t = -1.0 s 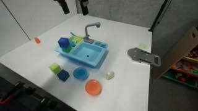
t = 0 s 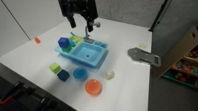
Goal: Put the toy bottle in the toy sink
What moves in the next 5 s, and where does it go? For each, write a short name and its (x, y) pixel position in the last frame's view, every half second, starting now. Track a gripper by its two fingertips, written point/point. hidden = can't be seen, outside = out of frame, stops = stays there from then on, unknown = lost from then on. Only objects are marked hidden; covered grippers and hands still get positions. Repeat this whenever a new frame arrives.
cream toy bottle: (110, 75) (110, 75) (110, 75) (110, 75) (110, 75) (110, 75) (110, 75) (109, 73) (105, 63) (99, 54) (92, 57)
black robot gripper: (73, 27)/(91, 31) (87, 43)/(99, 48) (100, 58)/(107, 66) (104, 62)/(110, 70) (107, 64)/(112, 72) (108, 67)/(113, 76) (109, 71)/(112, 78) (108, 71)/(111, 75) (104, 60)/(107, 64) (97, 49)/(101, 53) (87, 48)/(93, 52)

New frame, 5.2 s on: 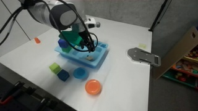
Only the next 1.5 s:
black robot gripper: (84, 47)/(90, 52) (76, 39)/(87, 44) (62, 21)/(76, 25) (53, 9)/(68, 13)

